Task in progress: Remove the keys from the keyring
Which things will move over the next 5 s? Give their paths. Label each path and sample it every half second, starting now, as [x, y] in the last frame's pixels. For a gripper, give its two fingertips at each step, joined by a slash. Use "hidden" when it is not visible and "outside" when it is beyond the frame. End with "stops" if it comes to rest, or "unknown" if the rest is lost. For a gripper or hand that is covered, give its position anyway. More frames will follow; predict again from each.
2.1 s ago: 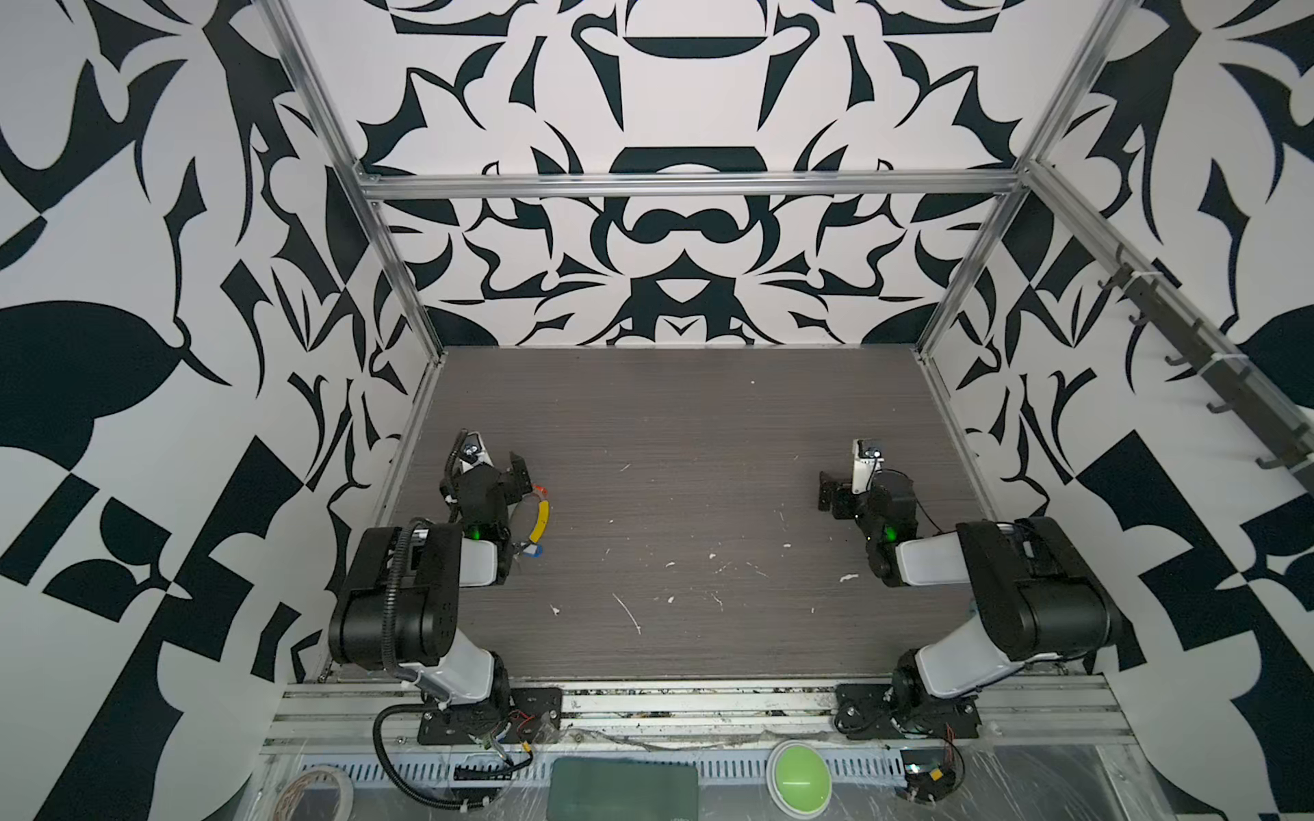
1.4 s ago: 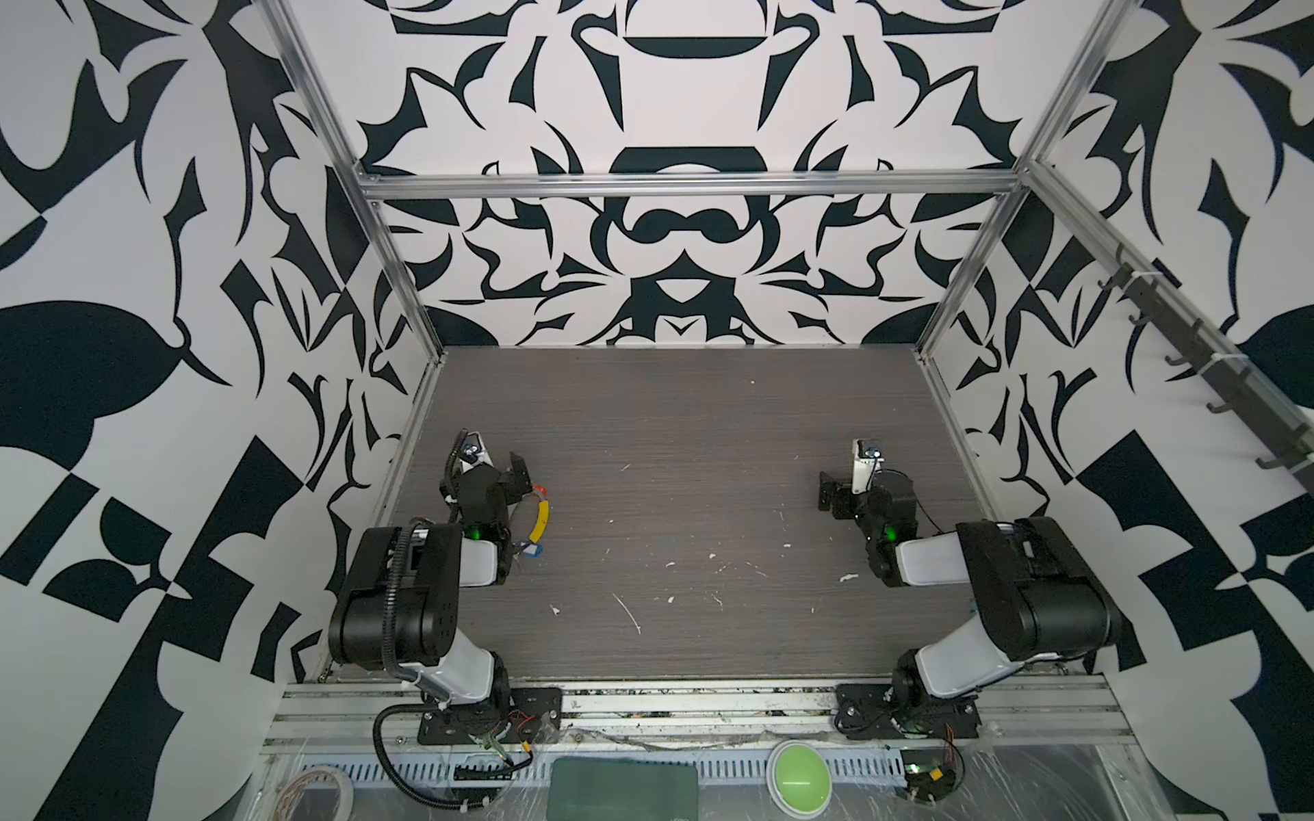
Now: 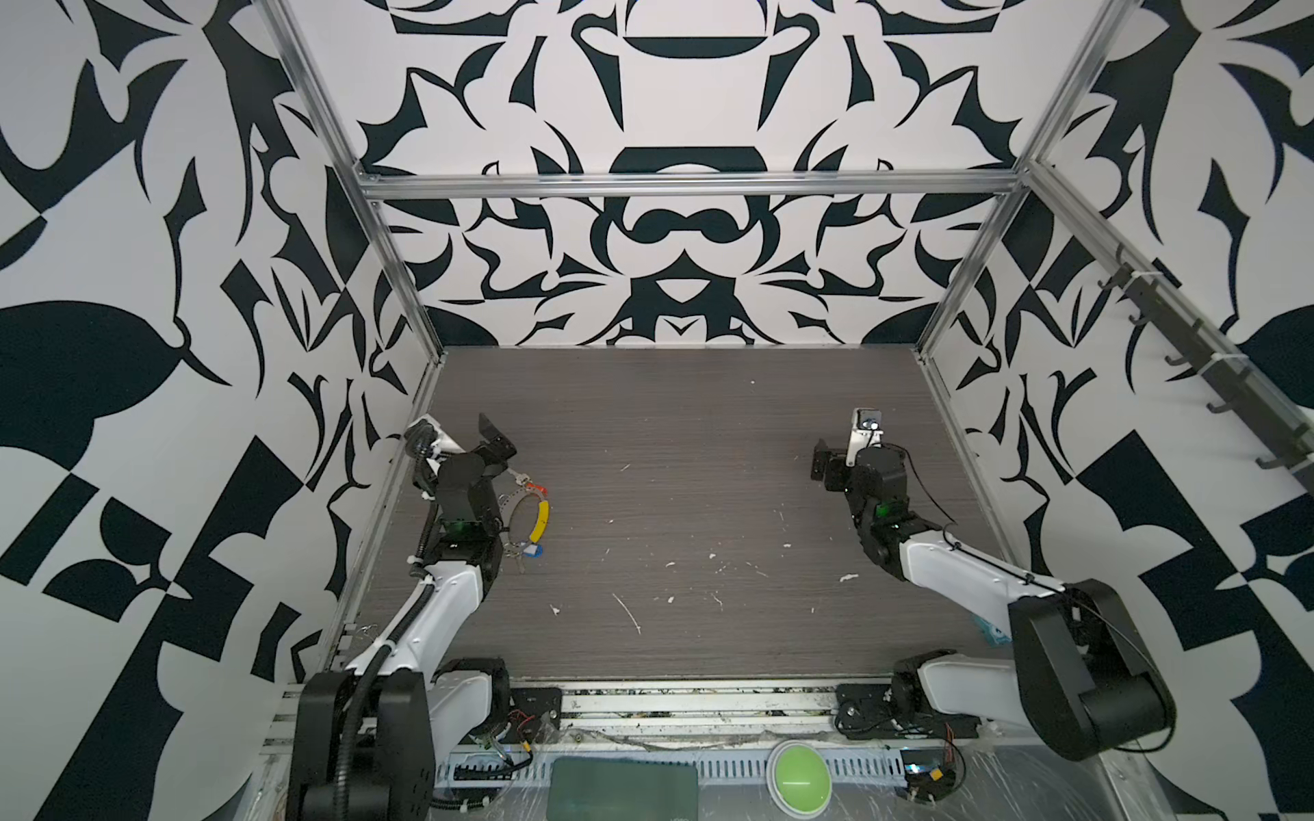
large keyring with yellow grip and keys: [522, 519] [522, 519] [522, 519] [522, 519] [525, 521] [541, 524] [563, 527] [587, 488] [622, 439] [646, 425] [660, 426]
robot's left gripper: [433, 447]/[482, 416] [447, 478]/[467, 436] [494, 497]/[514, 473] [509, 523]/[530, 502] [528, 523]/[556, 508] [544, 516]/[560, 510] [570, 513]/[578, 510] [599, 463]/[607, 459] [634, 423]/[640, 420] [662, 406]/[663, 404] [669, 413]/[669, 413]
robot's right gripper: [823, 443]/[878, 446] [814, 450]/[849, 473] [753, 477]/[781, 484] [741, 490]/[765, 495] [737, 491]/[761, 495] [737, 491]/[761, 496] [739, 480]/[765, 486] [725, 469]/[746, 472] [703, 466]/[719, 464] [706, 458]/[719, 450] [700, 463]/[713, 451]

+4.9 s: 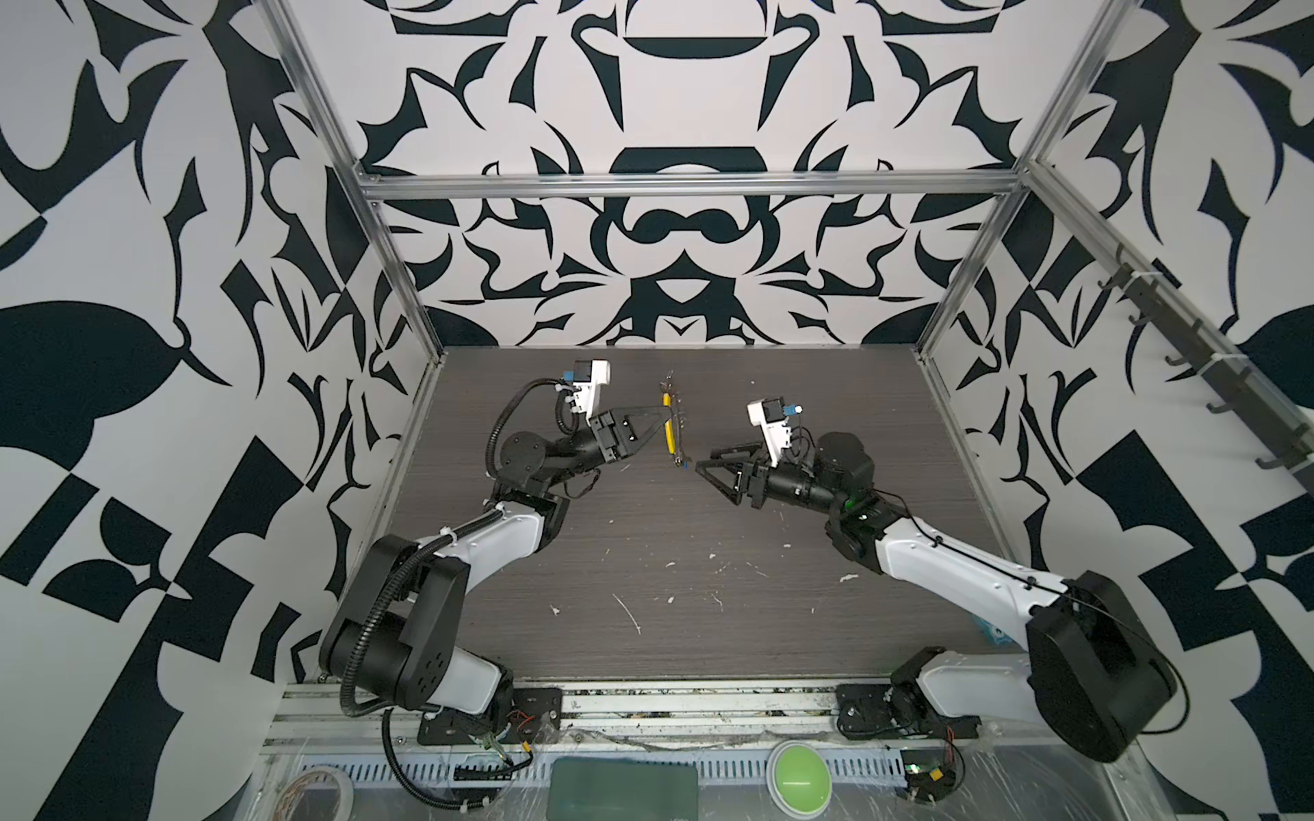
large keyring with yellow grip and keys: [659, 423] [658, 438] [653, 449] [655, 453] [649, 462] [645, 462] [641, 456] [651, 449] [661, 443] [668, 469] [673, 503]
robot's left gripper: [668, 410]/[668, 410] [669, 433]/[670, 433] [661, 456]/[669, 460] [672, 482]/[679, 490] [657, 474]/[666, 479] [649, 447]/[657, 447] [646, 441]/[652, 439] [645, 442]/[651, 440] [620, 447]/[644, 441] [595, 447]/[626, 448] [626, 463]/[650, 473]
robot's right gripper: [698, 465]/[712, 453] [712, 438]/[728, 426] [725, 431]/[746, 428] [708, 448]/[726, 444] [703, 452]/[716, 443] [679, 493]/[691, 470] [645, 498]/[661, 473] [638, 477]/[649, 463] [661, 462]/[663, 460] [696, 481]/[697, 479] [689, 506]/[690, 505]

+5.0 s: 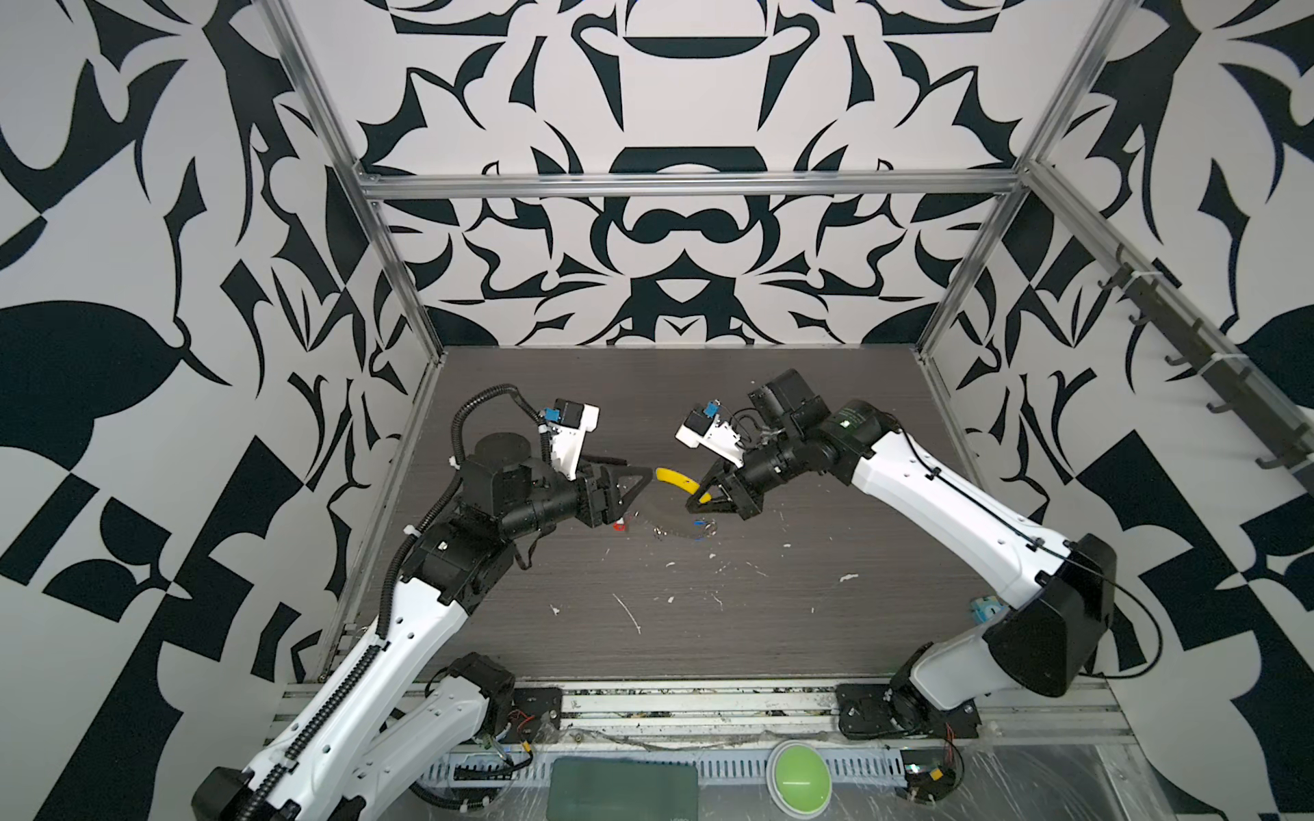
large keyring with yellow grip and keys: [673, 503] [682, 474] [670, 478] [663, 491] [662, 519] [661, 537] [661, 538] [661, 532] [661, 523] [659, 496] [659, 460]
robot's left gripper: [626, 463]/[650, 473] [597, 465]/[627, 468] [615, 463]/[645, 468] [595, 450]/[620, 451] [614, 456]/[644, 469] [651, 491]/[665, 503] [660, 506]/[669, 516] [665, 514]/[669, 519] [668, 507]/[669, 508] [650, 466]/[652, 467] [646, 438]/[648, 438]
robot's right gripper: [689, 506]/[690, 505] [691, 484]/[692, 483] [679, 492]/[680, 491] [673, 485]/[675, 484] [681, 509]/[682, 508] [681, 537]/[681, 535] [684, 539]/[684, 538] [683, 539]/[683, 537] [676, 530]/[674, 517] [693, 464]/[702, 443] [652, 466]/[660, 455]

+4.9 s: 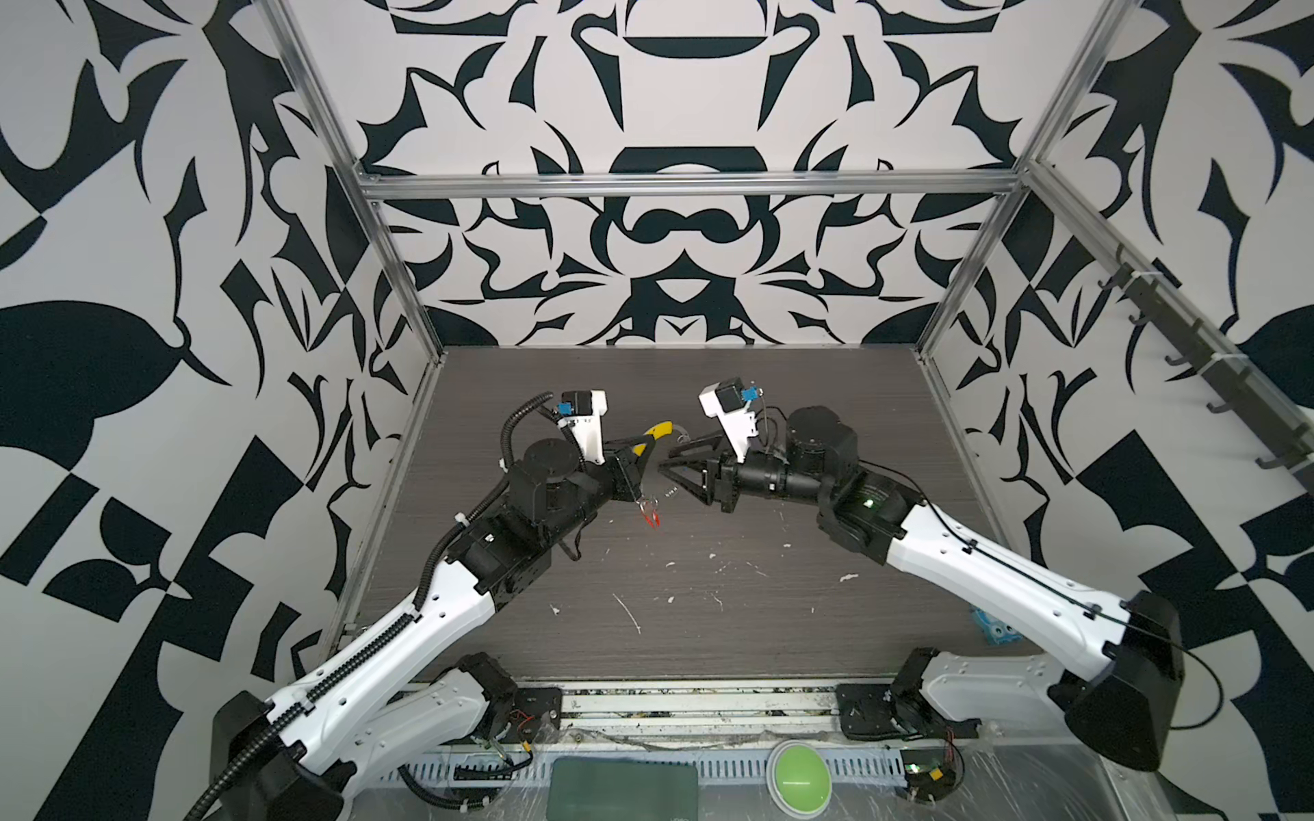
large keyring with yellow grip and keys: [659, 462] [658, 452] [657, 445] [657, 445] [657, 446] [658, 456] [662, 488] [675, 505] [688, 506] [691, 518] [687, 531]
robot's left gripper: [649, 439]/[651, 439] [638, 431]/[640, 431] [639, 427]/[641, 428] [642, 428]/[644, 428] [642, 428]/[644, 428] [639, 433]/[641, 433] [612, 438]/[630, 430] [610, 447]/[637, 448] [647, 457]/[663, 469] [675, 470]/[682, 478] [682, 478]/[685, 482]
robot's right gripper: [662, 464]/[671, 451] [645, 478]/[651, 468] [636, 489]/[642, 480] [631, 486]/[635, 479] [632, 480]/[632, 480] [644, 482]/[644, 482] [658, 473]/[658, 473] [683, 451]/[683, 451] [694, 464]/[694, 463] [695, 478]/[695, 477] [691, 482]/[691, 482]

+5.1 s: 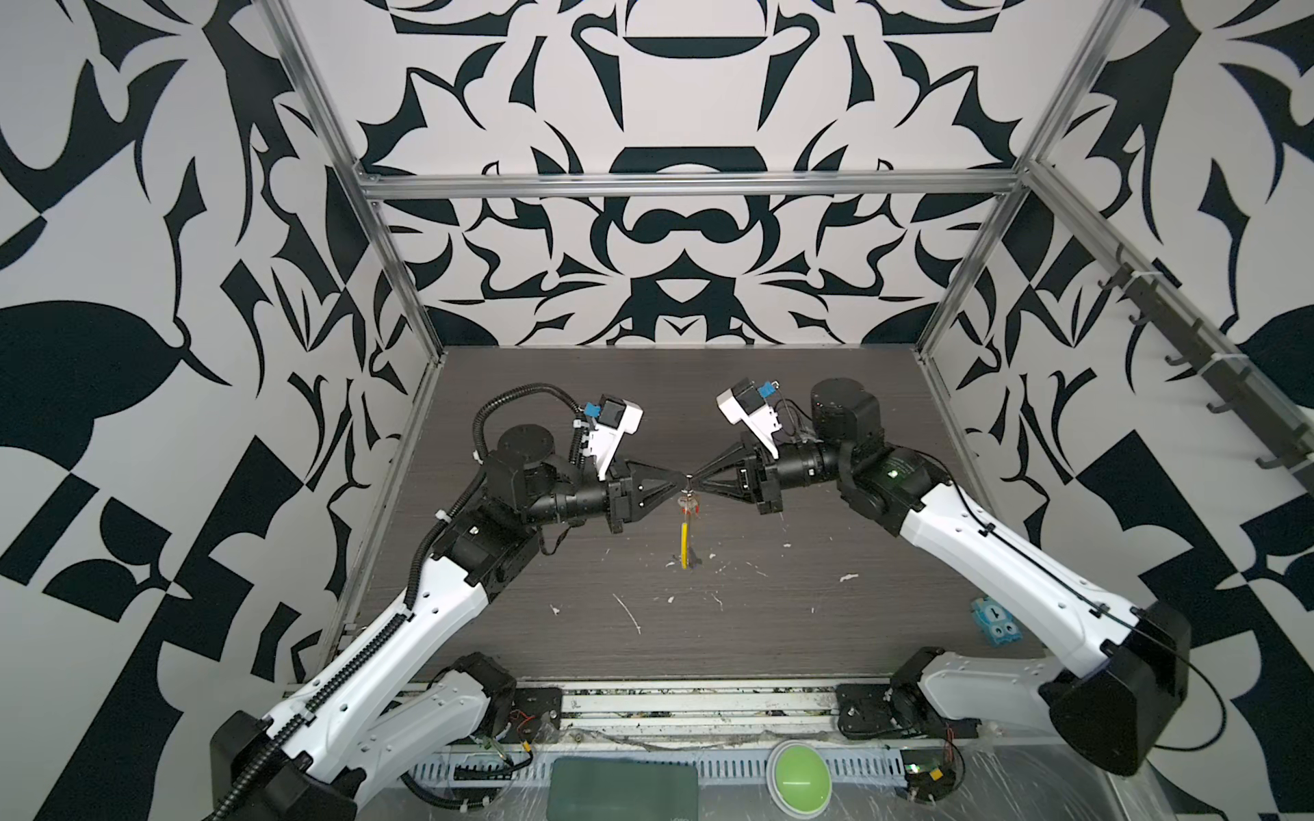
large keyring with yellow grip and keys: [686, 534] [690, 511] [677, 497] [664, 488] [669, 491] [676, 485] [669, 490] [661, 495] [673, 509] [695, 525] [688, 531]
robot's left gripper: [683, 479]/[685, 482] [681, 464]/[681, 465] [664, 438]/[664, 439] [661, 433]/[661, 433] [658, 436]/[658, 436] [658, 437]/[658, 437] [657, 440]/[657, 440] [658, 440]/[658, 441] [658, 438]/[667, 456] [672, 460]/[678, 470] [681, 481]/[685, 488]
robot's right gripper: [691, 482]/[691, 482] [694, 468]/[697, 453] [687, 436]/[690, 426] [672, 440]/[673, 431] [683, 442]/[681, 427] [673, 447]/[672, 432] [670, 445]/[671, 433] [668, 442]/[668, 440] [682, 453]/[682, 453] [695, 482]/[695, 481] [696, 487]/[696, 487]

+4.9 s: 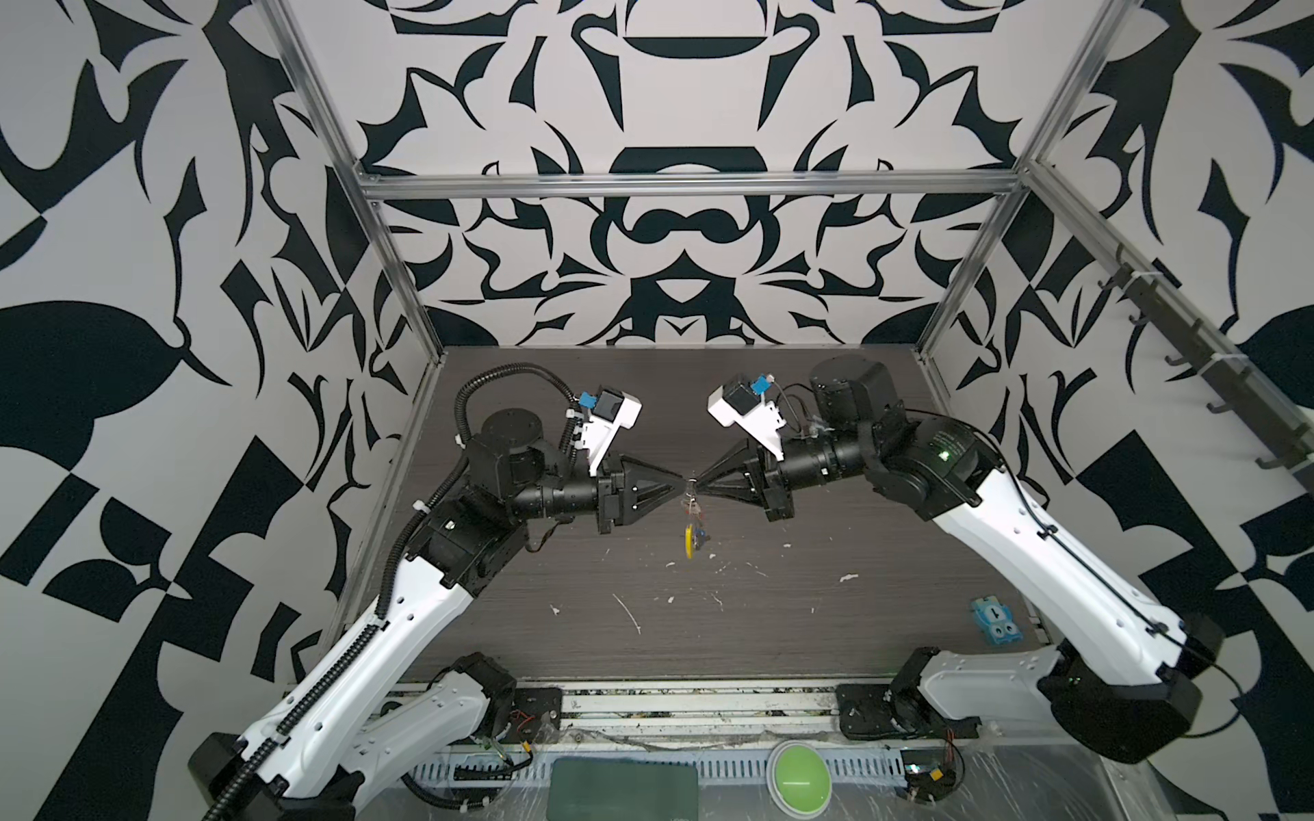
large keyring with yellow grip and keys: [692, 530] [673, 536] [680, 538] [686, 515] [677, 505] [665, 505] [673, 507] [682, 512] [691, 518] [696, 526] [696, 537]
robot's left gripper: [680, 479]/[684, 486] [688, 490]/[689, 493] [685, 488]/[685, 488] [676, 469]/[676, 469] [671, 461]/[671, 461] [670, 460]/[670, 461] [669, 460]/[669, 460] [676, 471]/[676, 471] [661, 479]/[665, 503] [670, 475]/[677, 489] [680, 487]/[684, 495]
robot's right gripper: [696, 487]/[696, 487] [693, 489]/[693, 489] [693, 488]/[696, 470] [691, 460]/[696, 445] [687, 446]/[686, 434] [679, 453]/[679, 444] [676, 454]/[676, 454] [680, 462]/[680, 462] [684, 464]/[684, 463] [691, 477]/[691, 477] [693, 491]/[693, 491]

